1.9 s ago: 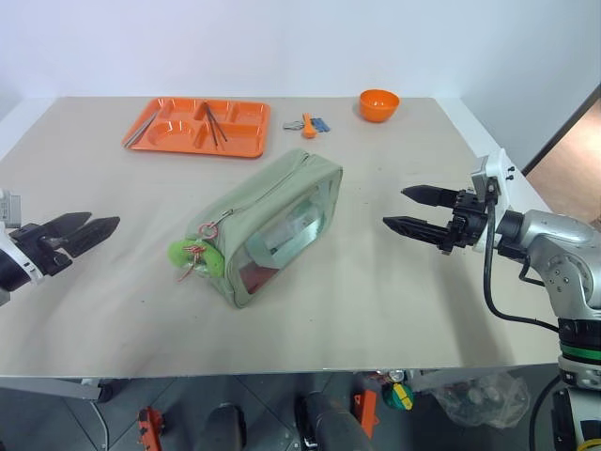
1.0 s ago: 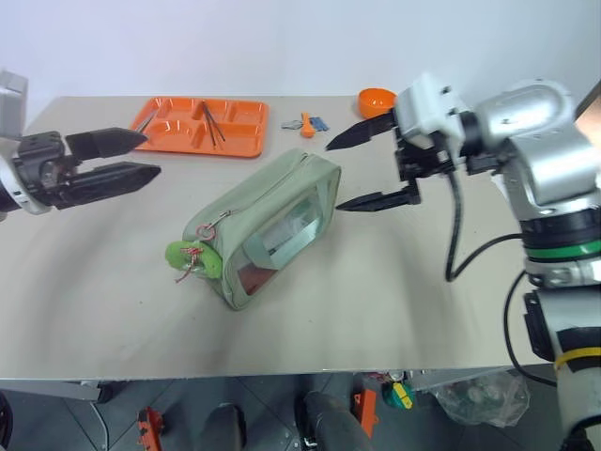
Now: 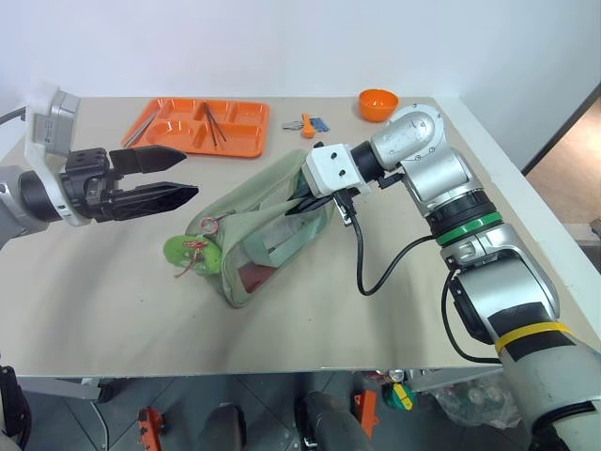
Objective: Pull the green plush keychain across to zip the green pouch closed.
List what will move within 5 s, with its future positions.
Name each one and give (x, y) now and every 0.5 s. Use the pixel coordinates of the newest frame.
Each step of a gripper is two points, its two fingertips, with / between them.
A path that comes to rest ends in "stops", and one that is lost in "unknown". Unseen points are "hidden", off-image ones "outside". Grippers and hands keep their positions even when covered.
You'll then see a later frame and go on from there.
green zippered pouch with clear window: (263, 225) (304, 204) (313, 197) (289, 208) (285, 212) (290, 211) stops
green plush ring keychain: (193, 254) (235, 208) (233, 172) (208, 185) (202, 190) (206, 189) stops
left gripper: (187, 155)/(199, 190) (177, 145)/(191, 178) (178, 143)/(191, 175) (174, 140)/(187, 170) (173, 143)/(187, 173) (159, 154)/(173, 177) (156, 153)/(170, 173) (152, 154)/(168, 173) (155, 183)/(171, 189) (173, 197)/(188, 200) (195, 206)/(208, 209)
right gripper: (287, 198)/(285, 214) (337, 190)/(331, 207) (337, 173)/(327, 193) (297, 188)/(290, 203) (285, 192)/(284, 223) (355, 170)/(351, 195) (364, 183)/(356, 209) (364, 192)/(355, 208) (364, 197)/(356, 210) stops

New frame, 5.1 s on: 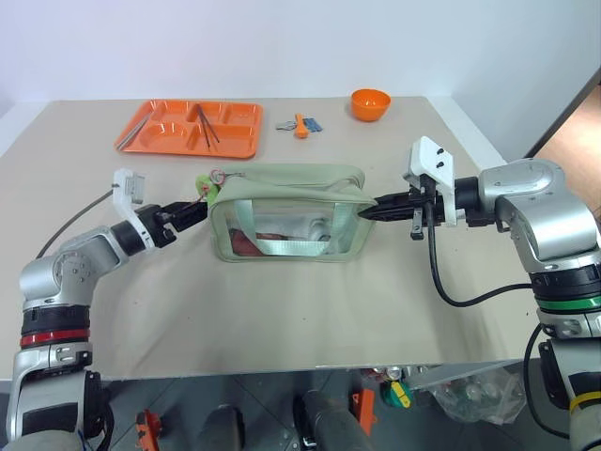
green plush ring keychain: (208, 190) (207, 189) (202, 187) (228, 158) (273, 139) (287, 170) stops
left gripper: (197, 203)/(209, 206) (202, 196)/(208, 199) (196, 191)/(202, 194) (222, 149)/(231, 159) (266, 114)/(278, 134) (239, 144)/(260, 176) (198, 190)/(216, 217) (205, 197)/(221, 220) (214, 202)/(224, 210) stops
right gripper: (366, 201)/(357, 214) (365, 201)/(356, 214) (365, 201)/(356, 214) (365, 200)/(356, 213) (363, 200)/(355, 213) (363, 201)/(354, 214) (363, 201)/(354, 214) (363, 202)/(353, 215) (363, 202)/(354, 215) (371, 185)/(356, 211) (387, 107)/(364, 143)

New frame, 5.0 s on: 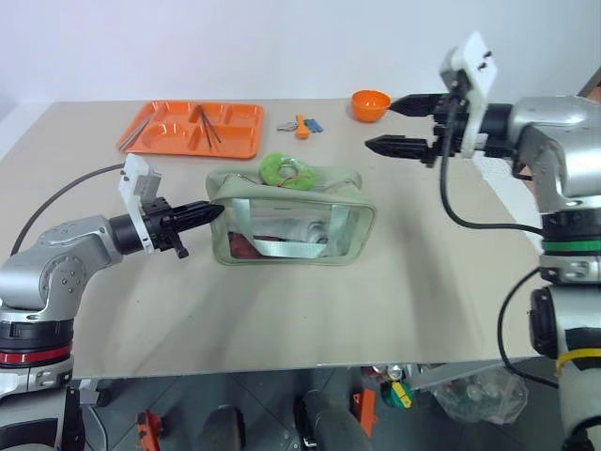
green plush ring keychain: (286, 172) (289, 171) (288, 172) (290, 164) (295, 153) (335, 158) (386, 168) (392, 172) (398, 176) (411, 169) (401, 189)
right gripper: (387, 107)/(364, 143) (320, 117)/(302, 151) (297, 151)/(283, 182) (298, 149)/(288, 164) (302, 139)/(293, 153) (343, 144)/(334, 157) (395, 155)/(386, 167) (401, 161)/(393, 172) (406, 167)/(400, 177) (421, 160)/(414, 170) (411, 176)/(402, 191)

